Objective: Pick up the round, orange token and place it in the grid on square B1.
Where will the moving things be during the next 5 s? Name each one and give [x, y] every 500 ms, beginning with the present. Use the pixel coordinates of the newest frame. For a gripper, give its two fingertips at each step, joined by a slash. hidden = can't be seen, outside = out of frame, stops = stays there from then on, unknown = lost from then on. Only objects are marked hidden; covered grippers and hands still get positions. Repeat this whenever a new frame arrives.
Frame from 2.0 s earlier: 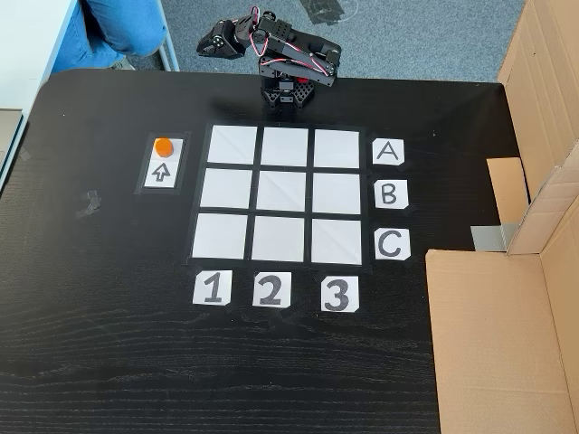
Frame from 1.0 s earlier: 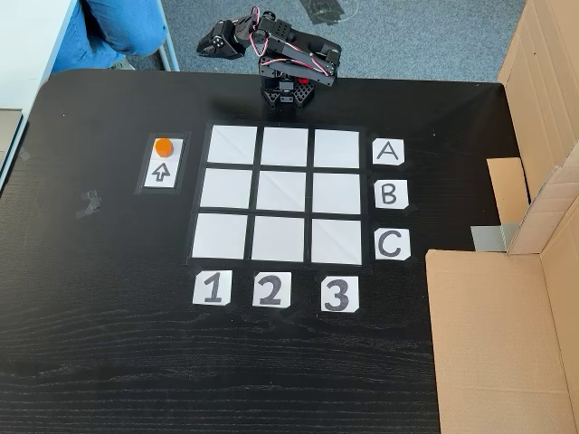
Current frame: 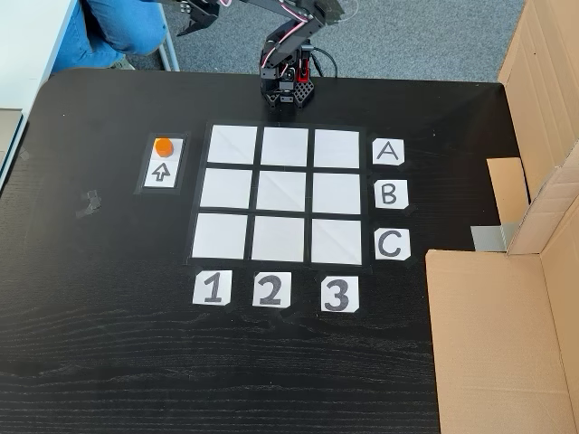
round orange token: [164, 147] [164, 147] [164, 147] [164, 147] [164, 147] [164, 147] [164, 147] [164, 147] [164, 145] [156, 138] [172, 135]
gripper: [178, 34]/[182, 5] [169, 52]/[168, 20] [178, 81]/[174, 49] [175, 101]/[168, 70] [174, 120]/[162, 89] [175, 135]/[160, 105] [177, 142]/[160, 113] [176, 145]/[160, 116] [175, 148]/[171, 141] [167, 143]/[163, 136] [185, 140]/[178, 134]

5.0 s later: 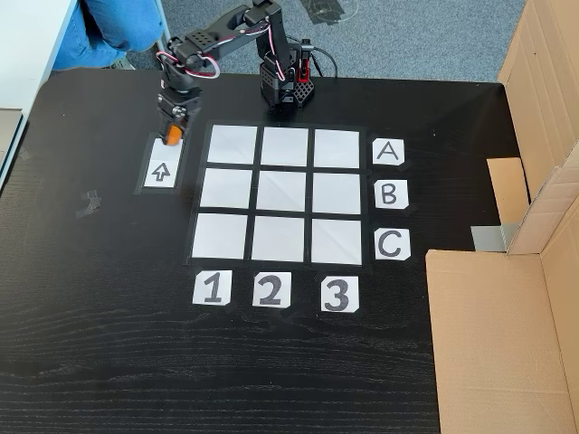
round orange token: [172, 135] [221, 143] [223, 161] [221, 175] [220, 182] [219, 185] stops
gripper: [185, 140]/[178, 134] [232, 146]/[222, 142] [235, 162]/[226, 158] [233, 175]/[225, 171] [232, 178]/[220, 170] [227, 176]/[201, 157] [196, 147]/[162, 119] [139, 31]/[138, 4] [184, 38]/[184, 38] [197, 56]/[197, 56] [198, 56]/[198, 56]

